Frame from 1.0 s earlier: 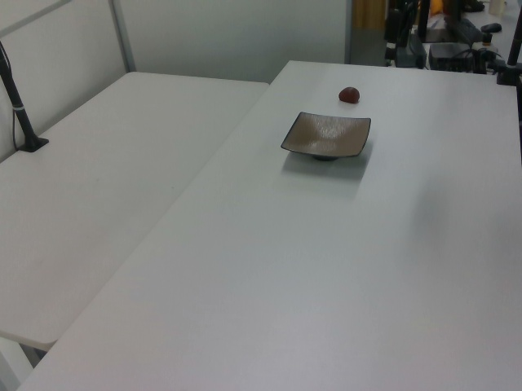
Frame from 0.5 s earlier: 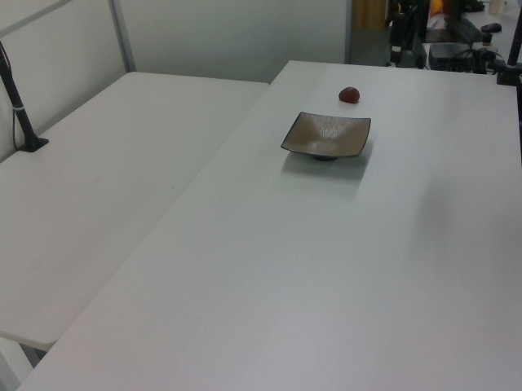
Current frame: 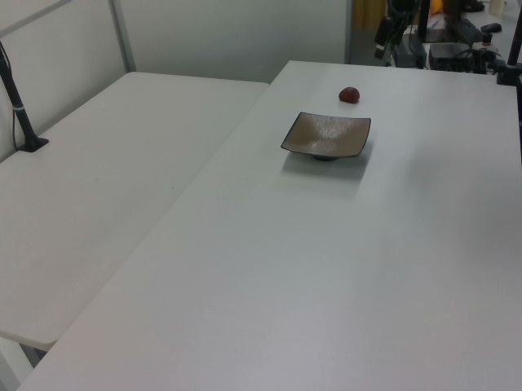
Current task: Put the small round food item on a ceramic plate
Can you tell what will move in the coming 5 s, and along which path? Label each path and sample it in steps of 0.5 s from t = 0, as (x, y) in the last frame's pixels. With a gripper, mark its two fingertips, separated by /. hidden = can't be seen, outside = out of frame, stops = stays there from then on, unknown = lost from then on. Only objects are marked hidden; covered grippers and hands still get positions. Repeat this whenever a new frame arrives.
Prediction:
small round dark red food item: (349, 95) (349, 95) (349, 95) (349, 95) (349, 95) (348, 96) (349, 95) (352, 90) (346, 85) (345, 95) (337, 131)
gripper: (395, 45)/(380, 58) (389, 51)/(371, 65) (377, 65)/(359, 78) (364, 79)/(347, 91) (359, 86)/(342, 99) (355, 95)/(345, 103) (351, 97)/(349, 99) (360, 87)/(358, 89) (349, 81)/(347, 83) (349, 97)/(346, 101) (343, 124)/(336, 132)

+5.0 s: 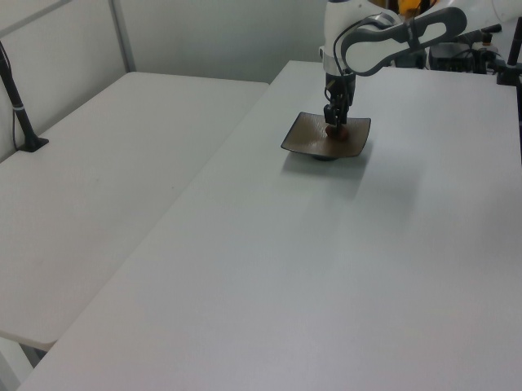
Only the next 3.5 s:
gripper: (343, 124)/(336, 133) (346, 115)/(331, 132) (363, 89)/(349, 107) (387, 75)/(376, 95) (410, 69)/(402, 88) (406, 66)/(398, 83) stops

